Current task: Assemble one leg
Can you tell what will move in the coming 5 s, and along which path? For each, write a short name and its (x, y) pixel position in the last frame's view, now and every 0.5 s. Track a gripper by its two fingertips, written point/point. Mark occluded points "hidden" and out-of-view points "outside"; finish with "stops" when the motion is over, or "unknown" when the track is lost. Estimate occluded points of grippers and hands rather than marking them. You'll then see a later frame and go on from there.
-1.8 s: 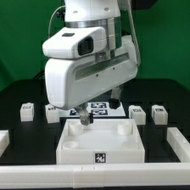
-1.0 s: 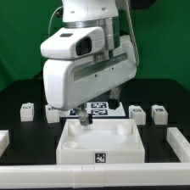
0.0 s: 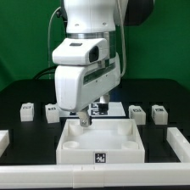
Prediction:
white square tabletop: (100, 142) (100, 142) (100, 142) (100, 142) (101, 142) (101, 142) (101, 142) (106, 143) (121, 145) (135, 146) (137, 147)
gripper: (88, 125)/(102, 113) (96, 126)/(101, 113) (95, 127)/(98, 113) (93, 127)/(93, 113) (101, 129)/(100, 115) (102, 130)/(101, 121) (101, 126)/(101, 125) (101, 126)/(101, 125) (118, 130)/(118, 128) (131, 132)/(131, 130) (131, 132)/(131, 130)

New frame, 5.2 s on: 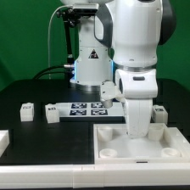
gripper: (131, 134)/(130, 128) (132, 139)/(129, 124) (133, 139)/(129, 123) (138, 115)/(136, 103) (134, 113)/(141, 102) (130, 112)/(148, 104) (141, 108)/(167, 106) (149, 107)/(174, 104) (145, 104)/(170, 103) (149, 101)/(173, 101) (151, 105)/(174, 104)

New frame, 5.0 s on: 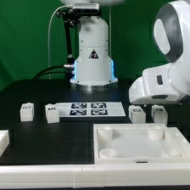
white table leg: (160, 115) (160, 115) (162, 114) (164, 113) (159, 102) (152, 85) (153, 85) (146, 81) (150, 84) (161, 91) (169, 93)
gripper: (151, 105)/(174, 104) (152, 112)/(175, 111) (153, 113)/(174, 112) (159, 113)/(169, 112) (152, 97)/(162, 97) (145, 81)/(156, 81) (147, 84)/(158, 83) (137, 80)/(150, 79) (140, 83)/(153, 82) (155, 93)/(168, 91) (160, 93)/(173, 91)

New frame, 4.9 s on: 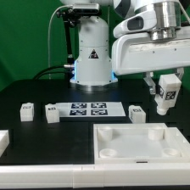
white table leg: (168, 93) (172, 97) (174, 112) (168, 119) (171, 122) (174, 124) (174, 128) (172, 132) (173, 133) (174, 133) (175, 133)
gripper: (160, 93)/(173, 91) (165, 98)/(178, 96) (165, 112)/(180, 110) (157, 120)/(171, 118) (165, 124)/(179, 122) (168, 126)/(182, 124) (166, 128)/(179, 126) (162, 134)/(176, 131) (162, 134)/(176, 132) (153, 136)/(184, 131) (154, 133)/(185, 128)

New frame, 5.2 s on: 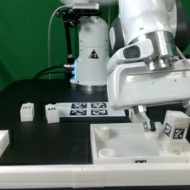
white table leg: (175, 133) (175, 133) (175, 133) (175, 133) (174, 132) (173, 132) (172, 133) (171, 133) (174, 133) stops
gripper: (155, 130)/(186, 126) (160, 130)/outside (157, 129)/(188, 122) (160, 129)/outside (159, 131)/(188, 124) (167, 129)/(182, 126) (165, 129)/(182, 127) (164, 128)/(179, 130) (174, 126)/(183, 131) (169, 125)/(188, 133) (162, 128)/outside

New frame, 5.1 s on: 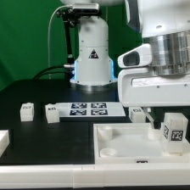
gripper: (161, 129)/outside (162, 132)/outside (169, 131)/(185, 129) (168, 131)/(184, 129) (163, 130)/(180, 131) (173, 129)/(183, 133) (173, 128)/(184, 134) (162, 129)/outside (159, 132)/outside (160, 132)/outside (166, 132)/(183, 130)

